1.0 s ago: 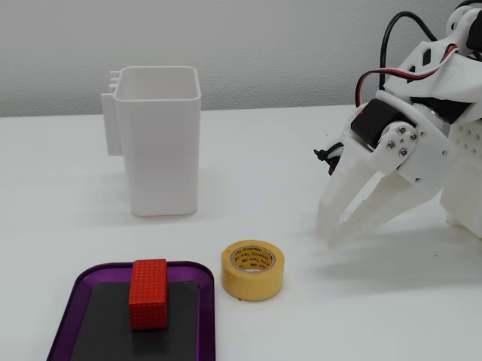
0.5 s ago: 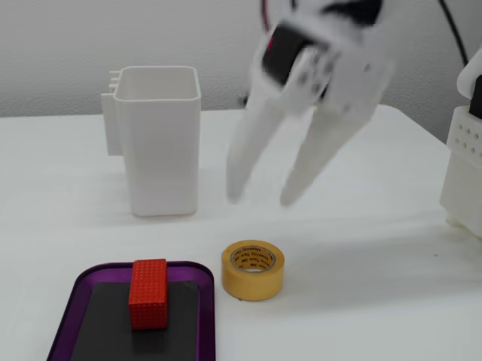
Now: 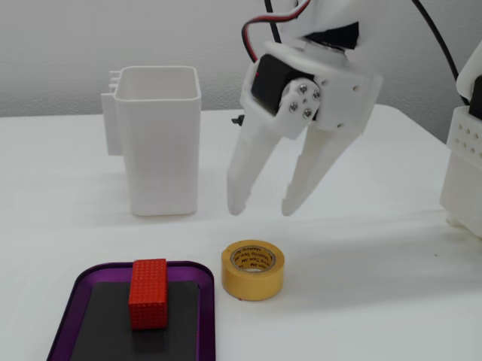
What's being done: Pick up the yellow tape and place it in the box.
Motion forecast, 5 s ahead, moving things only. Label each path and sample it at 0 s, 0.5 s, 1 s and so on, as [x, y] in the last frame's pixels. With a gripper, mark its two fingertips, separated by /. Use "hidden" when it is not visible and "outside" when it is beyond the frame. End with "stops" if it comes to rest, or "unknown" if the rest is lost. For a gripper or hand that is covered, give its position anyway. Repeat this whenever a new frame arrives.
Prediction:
yellow tape roll: [253, 270] [253, 270] [267, 266] [244, 178] [157, 281] [133, 331] [133, 314] [137, 337] [139, 346] stops
gripper: [278, 190]/[265, 174] [297, 217]/[282, 200] [302, 251]/[294, 241] [262, 172]/[261, 172] [195, 264]/[194, 263] [177, 319]/[177, 318] [177, 298]/[177, 297] [197, 296]/[190, 283] [178, 89]/[167, 80] [329, 17]/[319, 13] [334, 146]/[329, 136]

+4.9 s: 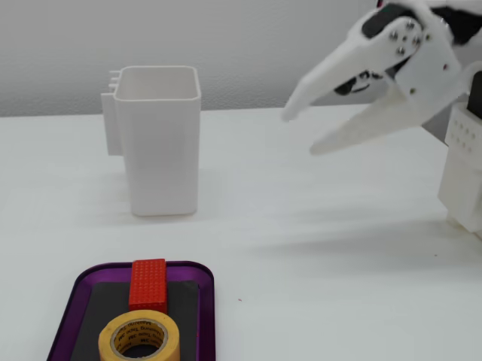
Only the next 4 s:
gripper: [331, 123]/[326, 114] [357, 194]/[351, 183] [361, 194]/[361, 193] stops

